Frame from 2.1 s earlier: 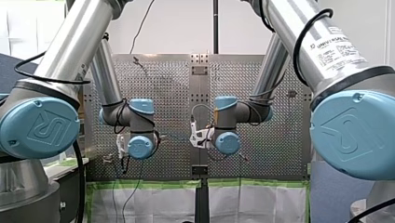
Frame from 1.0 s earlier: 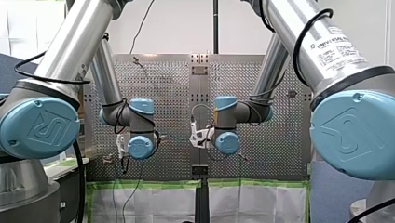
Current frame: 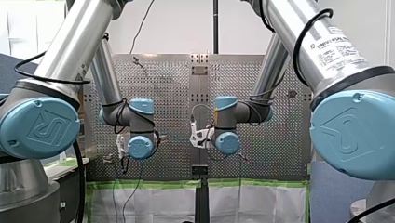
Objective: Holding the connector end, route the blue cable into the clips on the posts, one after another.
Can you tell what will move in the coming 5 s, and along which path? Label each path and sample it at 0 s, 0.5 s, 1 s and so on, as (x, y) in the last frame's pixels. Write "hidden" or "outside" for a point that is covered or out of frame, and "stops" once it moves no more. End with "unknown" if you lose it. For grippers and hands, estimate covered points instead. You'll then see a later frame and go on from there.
blue cable: (143, 160) (143, 160) (143, 160) (143, 160) (142, 161) (141, 161) (139, 161) (138, 162) (143, 157) (141, 149) (138, 140)
robot's left gripper: (155, 136) (155, 136) (155, 136) (155, 136) (155, 136) (155, 140) (151, 141) (151, 142) (154, 132) (151, 122) (146, 111)
robot's right gripper: (210, 132) (210, 132) (210, 132) (210, 132) (210, 132) (206, 140) (211, 146) (214, 153) (213, 139) (204, 113) (198, 93)

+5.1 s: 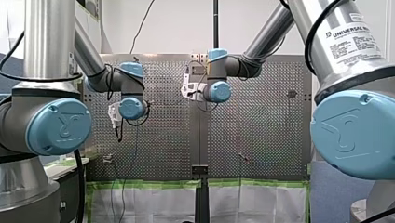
blue cable: (137, 139) (127, 128) (118, 121) (117, 120) (117, 120) (111, 120) (110, 120) (109, 120) (106, 120) (107, 120) (111, 120)
robot's left gripper: (146, 107) (139, 85) (129, 71) (130, 74) (128, 68) (127, 60) (126, 61) (123, 60) (124, 60) stops
robot's right gripper: (196, 94) (192, 85) (190, 76) (189, 70) (187, 68) (185, 65) (181, 63) (175, 65) (174, 62) (176, 66) (177, 67)

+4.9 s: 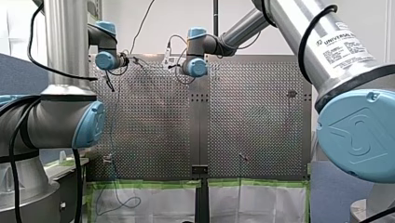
robot's left gripper: (126, 58) (126, 60) (126, 61) (126, 61) (127, 65) (127, 65) (127, 64) (129, 64) (127, 68) (125, 63) (128, 73)
robot's right gripper: (177, 66) (178, 68) (179, 66) (184, 66) (187, 66) (187, 69) (185, 67) (185, 68) stops

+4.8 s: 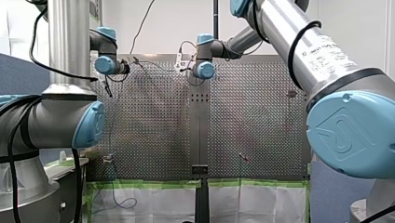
blue cable: (112, 120) (118, 121) stops
robot's left gripper: (128, 67) (127, 72) (131, 72) (129, 65) (138, 66) (137, 65) (138, 61) (135, 55) stops

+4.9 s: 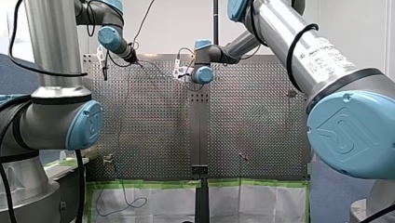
robot's left gripper: (134, 57) (134, 56) (137, 55) (142, 58) (148, 58) (148, 69) (150, 65) (151, 67) (153, 64) stops

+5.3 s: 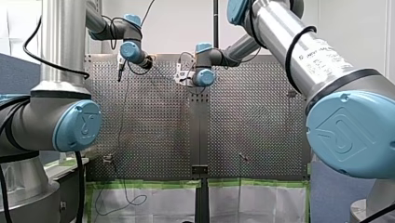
blue cable: (122, 120) (120, 117) (117, 111) (117, 105) (115, 99) (116, 93) (118, 88) (120, 84) (121, 82) (123, 80) (125, 80)
robot's left gripper: (151, 63) (157, 67) (164, 78) (170, 88) (172, 95) (179, 108) (182, 122) (185, 127) (188, 140) (191, 158) (194, 170)
robot's right gripper: (188, 81) (189, 85) (190, 93) (191, 100) (196, 116) (200, 127) (205, 146) (212, 165) (218, 170) (227, 177) (236, 183)

